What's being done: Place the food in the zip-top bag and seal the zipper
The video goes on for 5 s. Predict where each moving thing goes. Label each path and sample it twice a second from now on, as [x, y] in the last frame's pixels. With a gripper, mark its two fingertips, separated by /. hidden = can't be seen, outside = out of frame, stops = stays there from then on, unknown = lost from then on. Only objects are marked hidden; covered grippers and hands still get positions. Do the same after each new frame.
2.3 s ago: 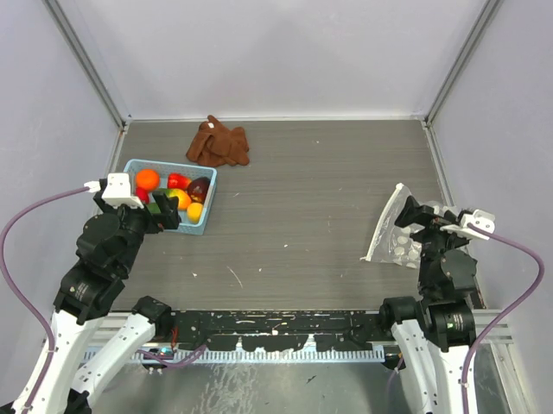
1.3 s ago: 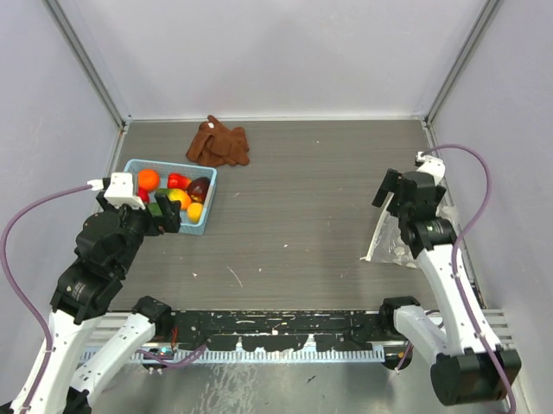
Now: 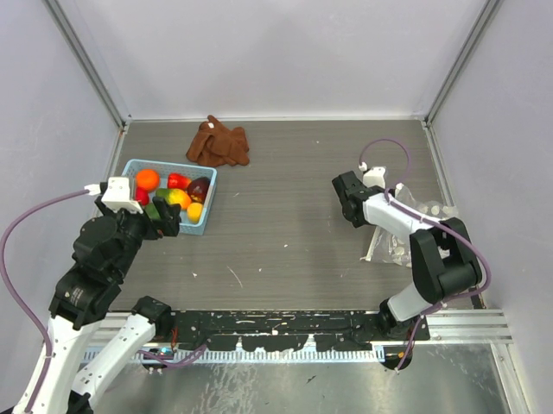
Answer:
clear dotted zip-top bag: [411, 229] [410, 229] [398, 223] [367, 204] [333, 201] [308, 204] [302, 208] [297, 210] [292, 210] [287, 208] [283, 204]
robot's left gripper: [144, 202]/[179, 203] [145, 202]/[181, 203] [159, 204]/[192, 205] [190, 208]/[218, 207] [231, 211]/[255, 208] [253, 207]/[274, 204] [267, 209]/[283, 206] [274, 215]/[282, 214] [279, 214]/[279, 214] [275, 212]/[276, 212] [272, 214]/[272, 214]
robot's right gripper: [377, 218]/[395, 220] [381, 221]/[392, 221] [376, 218]/[376, 218] [347, 202]/[347, 202] [313, 199]/[313, 199] [295, 203]/[296, 203] [290, 209]/[290, 209] [286, 210]/[286, 210] [285, 211]/[287, 210] [280, 215]/[291, 212] [289, 215]/[293, 214]

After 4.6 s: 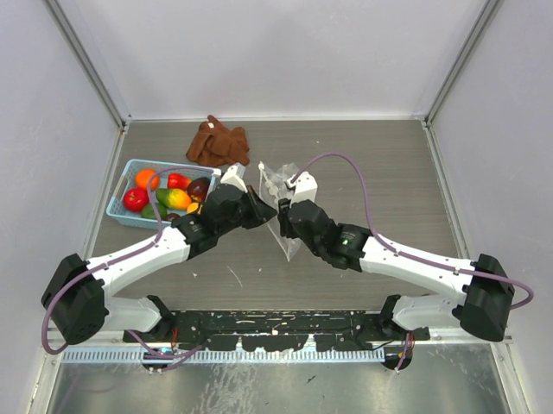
clear dotted zip-top bag: [286, 208] [282, 203] [277, 185] [272, 192] [268, 193] [263, 193] [262, 192] [270, 198] [271, 202] [275, 197] [273, 194]
robot's left gripper: [275, 212]/[276, 211] [269, 216]/[269, 216] [254, 206]/[255, 205] [255, 211]/[255, 211] [257, 213]/[258, 213] [257, 213]/[257, 213] [251, 214]/[251, 214] [259, 217]/[259, 217] [264, 218]/[264, 218] [261, 217]/[262, 217] [264, 209]/[265, 209]
robot's right gripper: [279, 216]/[291, 213] [295, 212]/[297, 212] [312, 187]/[312, 187] [304, 188]/[309, 187] [280, 203]/[297, 198] [268, 201]/[285, 194] [299, 179]/[309, 177] [283, 188]/[308, 181] [279, 190]/[305, 181] [291, 180]/[321, 176] [284, 198]/[313, 197]

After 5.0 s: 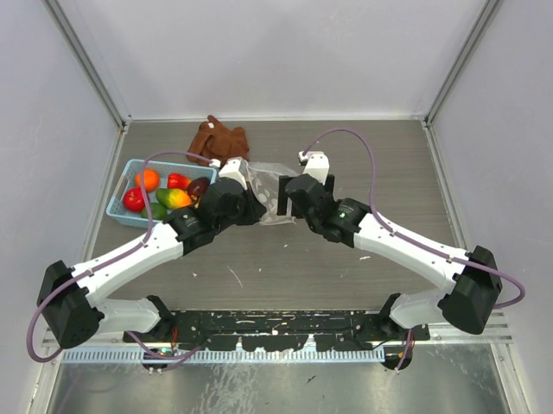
clear dotted zip-top bag: [273, 194] [273, 197] [276, 198] [283, 201] [288, 206] [284, 200] [279, 200] [280, 203] [280, 202] [286, 201] [290, 201]
robot's left gripper: [264, 209]/[265, 209] [265, 214]/[265, 213] [261, 214]/[270, 212] [249, 210]/[256, 208] [258, 212]/[260, 212] [254, 204]/[254, 204] [252, 202]/[253, 202] [251, 202]/[252, 202] [253, 203]/[253, 203] [257, 207]/[261, 207] [242, 204]/[257, 201]
robot's right gripper: [283, 199]/[313, 198] [291, 214]/[312, 215] [298, 211]/[298, 211] [298, 211]/[298, 211] [297, 213]/[297, 213] [307, 210]/[307, 210] [309, 215]/[311, 214] [295, 205]/[311, 201] [302, 194]/[302, 194] [311, 191]/[311, 191] [315, 191]/[315, 191]

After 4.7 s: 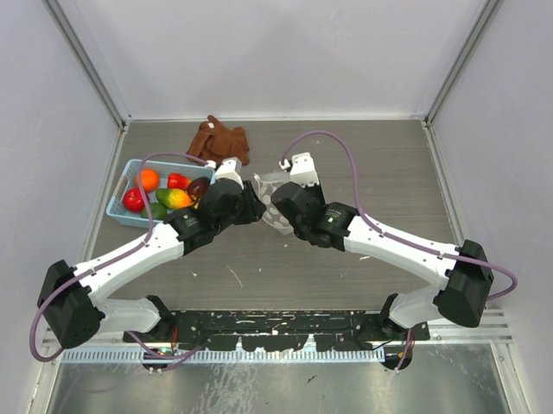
clear dotted zip-top bag: [286, 201] [293, 201] [299, 201] [300, 204] [301, 204] [302, 204] [302, 204] [302, 204] [301, 204] [293, 203] [281, 201]
yellow lemon: [194, 212] [194, 212] [194, 212] [195, 214] [195, 217] [195, 222] [194, 227] [196, 229] [196, 223] [206, 212] [229, 207]
dark red apple: [199, 189] [199, 189] [199, 189] [200, 189] [203, 190] [205, 192] [207, 196] [208, 200] [208, 200] [208, 200] hidden
light blue basket: [162, 196] [162, 196] [162, 196] [163, 197] [166, 199] [168, 202] [170, 205] stops
round orange: [147, 179] [147, 179] [147, 179] [147, 181] [149, 184] [149, 186] hidden hidden [156, 191] hidden [156, 191]
bright red round fruit: [136, 199] [136, 199] [136, 199] hidden hidden hidden hidden hidden hidden hidden [142, 211]
red bell pepper: [179, 182] [179, 182] [179, 182] [180, 183] [182, 184] [185, 187] [187, 190] [187, 192] hidden hidden hidden
green-orange mango: [174, 198] hidden hidden hidden hidden hidden hidden hidden hidden hidden [182, 211]
small dark plum: hidden hidden [172, 218] [172, 218] hidden hidden hidden hidden [173, 229] stops
robot's left gripper: [255, 207]/[264, 206] [226, 204]/[243, 199] [175, 211]/[204, 201] [175, 216]/[201, 206] [182, 219]/[204, 210] [183, 224]/[207, 215] [183, 228]/[208, 218] [189, 232]/[205, 225] [188, 223]/[203, 215] [196, 208]/[210, 199] [223, 196]/[235, 190]
robot's right gripper: [312, 192]/[312, 192] [317, 191]/[317, 191] [318, 192]/[318, 192] [318, 195]/[318, 195] [317, 196]/[317, 196] [316, 196]/[317, 196] [316, 196]/[316, 196] [315, 196]/[315, 196] [315, 197]/[315, 197] [309, 195]/[309, 195] [301, 194]/[301, 194]

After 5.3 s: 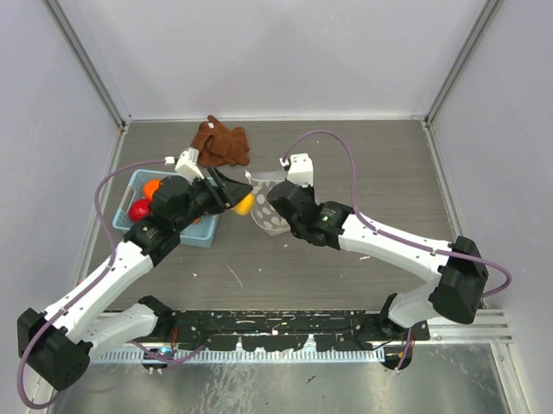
yellow lemon: [243, 204] [261, 209] [268, 209] [276, 209] [281, 208] [283, 207] stops
robot's left gripper: [238, 192]/[249, 187] [253, 194]/[266, 191] [251, 195]/[266, 192] [246, 197]/[267, 194] [218, 191]/[243, 186] [176, 205]/[206, 193] [178, 200]/[206, 190] [194, 203]/[214, 197] [196, 205]/[218, 198] [198, 205]/[218, 198] [193, 199]/[213, 192]
robot's right gripper: [296, 196]/[296, 196] [288, 200]/[288, 200] [284, 201]/[284, 201] [284, 200]/[284, 200] [288, 197]/[289, 197] [294, 197]/[294, 197] stops

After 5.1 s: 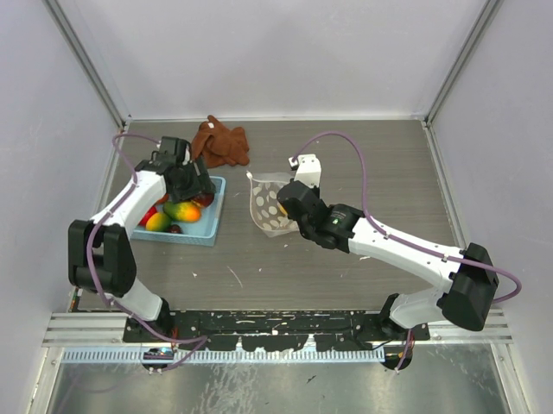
yellow lemon: [287, 207] [287, 208] [287, 209] [287, 209] [287, 209] [285, 209] [284, 209] [286, 210] [277, 210] [266, 207] [274, 205]
dark red apple: [203, 195] [219, 191] [244, 195] [256, 200] [264, 204] [268, 211] [272, 219] [277, 224] [272, 222] [268, 219] [286, 217]
robot's left gripper: [193, 200]/[213, 192] [206, 197]/[227, 192] [231, 200]/[251, 203] [257, 202]/[276, 214] [252, 204]/[272, 214] [248, 204]/[272, 215] [241, 206]/[267, 214] [228, 225]/[249, 225] [245, 234]/[249, 233] [249, 206]/[250, 206] [249, 203]/[250, 203]

